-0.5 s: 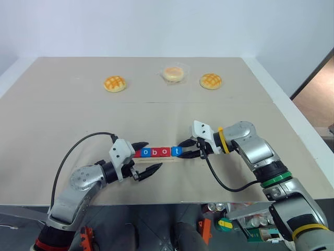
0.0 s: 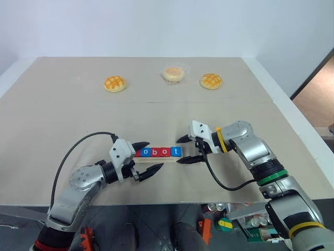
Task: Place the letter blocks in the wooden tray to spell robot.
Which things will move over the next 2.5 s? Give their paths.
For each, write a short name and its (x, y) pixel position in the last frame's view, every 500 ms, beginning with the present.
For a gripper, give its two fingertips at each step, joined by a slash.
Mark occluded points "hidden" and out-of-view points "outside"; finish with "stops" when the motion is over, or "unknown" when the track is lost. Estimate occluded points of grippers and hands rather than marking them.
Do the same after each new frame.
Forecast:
left gripper: (150, 143)/(164, 163) (141, 143)/(154, 163) (139, 144)/(152, 163) (141, 144)/(154, 163) (142, 144)/(155, 163) (144, 145)/(157, 165)
right gripper: (176, 142)/(176, 162) (190, 131)/(182, 139) (185, 142)/(184, 143) (184, 143)/(182, 144) (182, 144)/(180, 146) (185, 142)/(182, 143)

